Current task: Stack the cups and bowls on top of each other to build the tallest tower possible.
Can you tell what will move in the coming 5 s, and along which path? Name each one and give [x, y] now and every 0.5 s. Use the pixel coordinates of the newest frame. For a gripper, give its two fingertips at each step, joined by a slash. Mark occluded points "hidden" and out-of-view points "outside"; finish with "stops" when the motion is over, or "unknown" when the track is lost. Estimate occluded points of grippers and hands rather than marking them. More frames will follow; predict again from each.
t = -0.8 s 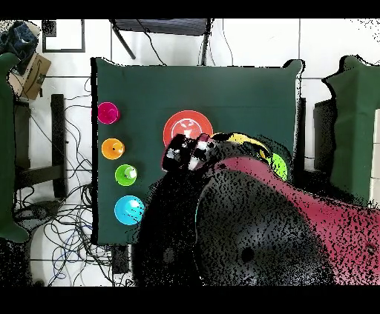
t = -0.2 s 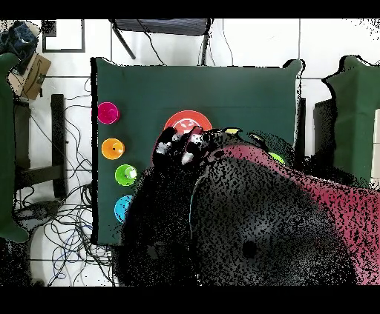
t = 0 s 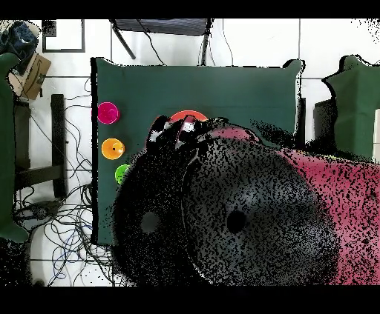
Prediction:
gripper: [210, 127]/[210, 127] [187, 113]/[187, 113] [169, 111]/[169, 111] [151, 106]/[151, 106] [144, 93]/[144, 93] [142, 91]/[142, 91] [134, 92]/[134, 92] [127, 91]/[127, 91] [118, 85]/[118, 85] [121, 85]/[121, 85] [156, 75]/[156, 75]

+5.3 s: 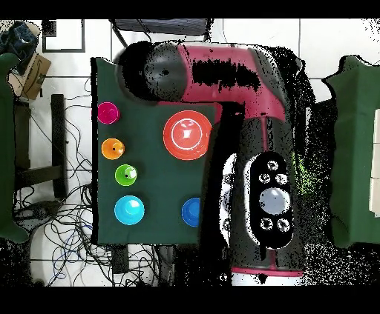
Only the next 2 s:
gripper: [181, 61]/[181, 61] [198, 53]/[198, 53] [197, 71]/[197, 71] [196, 74]/[196, 74] [193, 74]/[193, 74]

